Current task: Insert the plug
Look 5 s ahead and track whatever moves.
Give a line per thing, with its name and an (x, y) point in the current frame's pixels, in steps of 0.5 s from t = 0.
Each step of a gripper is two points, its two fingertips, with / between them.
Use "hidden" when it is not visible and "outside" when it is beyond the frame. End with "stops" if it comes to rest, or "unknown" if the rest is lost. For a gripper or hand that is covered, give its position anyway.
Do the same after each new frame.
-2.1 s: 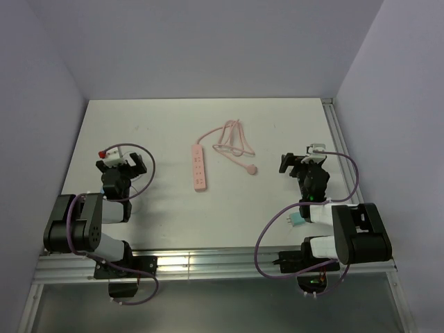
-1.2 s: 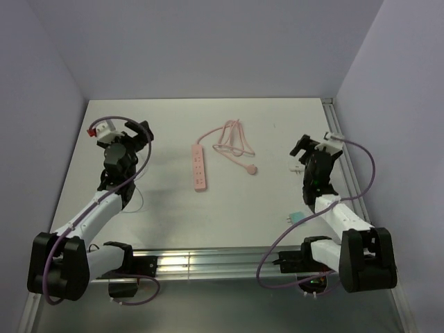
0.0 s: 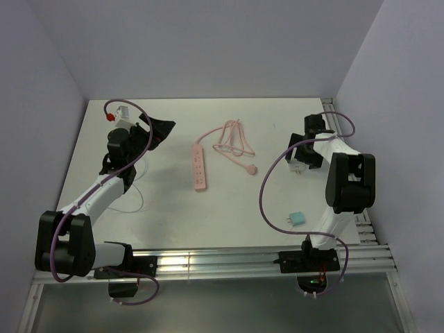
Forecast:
white plug adapter: (298, 166) (298, 166) (291, 162) (272, 156) (254, 165) (244, 171) (239, 172) (231, 170) (223, 173) (218, 182) (216, 195)
robot's left gripper: (162, 132)/(174, 123) (168, 133)/(178, 125) (178, 138)/(186, 133) (204, 162)/(212, 165) (235, 188)/(249, 199) (234, 177)/(251, 185) (234, 177)/(241, 180) (232, 178)/(235, 179) (217, 179)/(220, 179) (216, 189)/(217, 190) (216, 202)/(216, 203)
robot's right gripper: (290, 162)/(309, 168) (288, 164)/(305, 168) (283, 161)/(299, 165) (265, 151)/(278, 158) (250, 162)/(256, 172) (241, 168)/(245, 179) (236, 170)/(240, 182) (231, 175)/(238, 184) (237, 179)/(248, 175) (226, 195)/(234, 186) (222, 194)/(223, 191)

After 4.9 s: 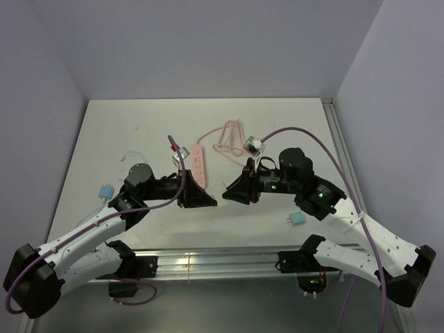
white plug adapter: (216, 195) (214, 197) (210, 201) (212, 197) (209, 193) (209, 190) (209, 190) (210, 190) (209, 182) (208, 173) (203, 151)
robot's left gripper: (216, 201)/(216, 202) (214, 204)/(213, 205) (210, 197)/(208, 205) (207, 197)/(206, 203) (206, 199)/(206, 199) (207, 196)/(207, 196) (206, 193)/(204, 200) (205, 194)/(205, 197) (205, 195)/(205, 196) (184, 181)/(193, 184) (151, 185)/(170, 175)
robot's right gripper: (222, 195)/(224, 191) (218, 198)/(219, 194) (216, 201)/(216, 199) (217, 194)/(217, 193) (215, 192)/(214, 190) (213, 192)/(212, 190) (212, 193)/(212, 192) (211, 192)/(211, 190) (212, 192)/(211, 191) (209, 178)/(210, 177) (202, 151)/(205, 152)

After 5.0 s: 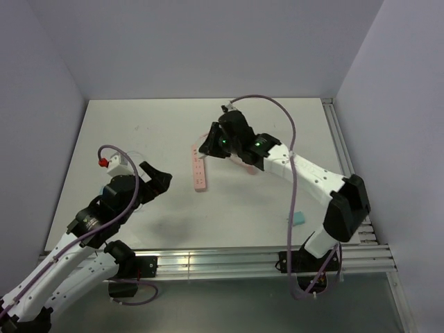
white plug adapter: (203, 149) (190, 165) (197, 174) (198, 178) stops
robot's left gripper: (150, 185)/(169, 175) (138, 188)/(157, 173) (138, 189)/(158, 174) stops
robot's right gripper: (200, 150)/(204, 151) (187, 162)/(191, 162) (198, 174)/(202, 174) (198, 179)/(202, 178) stops

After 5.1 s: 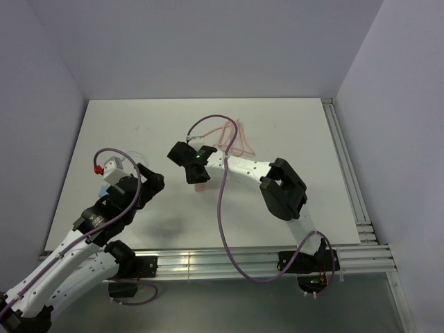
teal plug adapter: hidden hidden (296, 219) (296, 219) (296, 219) (296, 220) (294, 216) (260, 191) (224, 173) (218, 179) (219, 190)
robot's left gripper: (142, 190)/(161, 176) (140, 191)/(160, 176) (144, 188)/(163, 176) (160, 185)/(180, 177) (161, 186)/(181, 179) (157, 187)/(176, 181) (157, 193)/(174, 190) (174, 195)/(187, 194) (187, 187)/(196, 186) (192, 172)/(203, 171) (199, 179)/(211, 178)
robot's right gripper: (196, 180)/(200, 180) (190, 175)/(210, 172) (251, 175)/(270, 180) (286, 194)/(304, 210) (290, 205)/(303, 223) (291, 215)/(300, 227) (290, 214)/(298, 223) (259, 188)/(268, 194) (217, 175)/(225, 176) (216, 183)/(221, 180) (215, 197)/(220, 191)

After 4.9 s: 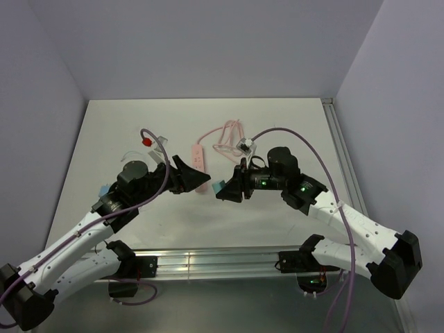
teal plug adapter: (220, 189) (215, 194) (214, 191) (214, 191) (213, 194) (213, 199) (214, 200) (215, 200) (214, 201) (215, 203) (215, 206)
robot's left gripper: (198, 177)/(209, 176) (203, 182)/(213, 182) (209, 185)/(216, 185) (211, 186)/(216, 186) (210, 189)/(215, 189) (210, 194)/(213, 196) (212, 193)/(214, 196) (214, 194)/(215, 197) (212, 195)/(215, 199) (213, 197)/(217, 202) (211, 200)/(216, 205)
robot's right gripper: (216, 195)/(221, 189) (212, 200)/(217, 194) (210, 197)/(216, 191) (209, 197)/(215, 191) (210, 203)/(220, 192) (222, 197)/(227, 188) (221, 205)/(221, 197) (218, 203)/(218, 201) (217, 205)/(217, 202) (218, 206)/(219, 202) (218, 211)/(219, 208)

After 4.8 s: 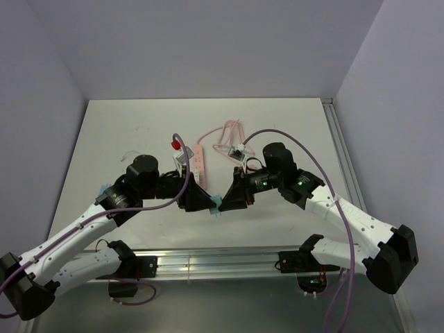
teal plug adapter: (216, 205) (215, 207) (214, 209) (185, 186) (159, 170) (154, 170) (155, 171) (157, 171) (161, 171) (173, 170) (191, 166)
pink power strip: (198, 167) (198, 167) (198, 167) (198, 167) (198, 167) (198, 167) (198, 167) (199, 168) (205, 169) (215, 171) (220, 171)
robot's left gripper: (211, 198)/(216, 204) (212, 202)/(216, 208) (214, 207)/(216, 211) (196, 185)/(201, 187) (153, 169)/(160, 168) (151, 170)/(158, 168) (150, 170)/(157, 169) (152, 171)/(159, 170) (157, 170)/(163, 169) (166, 171)/(173, 170) (188, 167)/(195, 166)
robot's right gripper: (219, 208)/(220, 205) (218, 213)/(218, 209) (218, 213)/(218, 210) (214, 204)/(222, 193) (200, 184)/(218, 178) (186, 175)/(206, 170) (191, 180)/(210, 176) (194, 182)/(208, 180) (204, 184)/(219, 181) (222, 184)/(241, 180) (225, 181)/(245, 176)

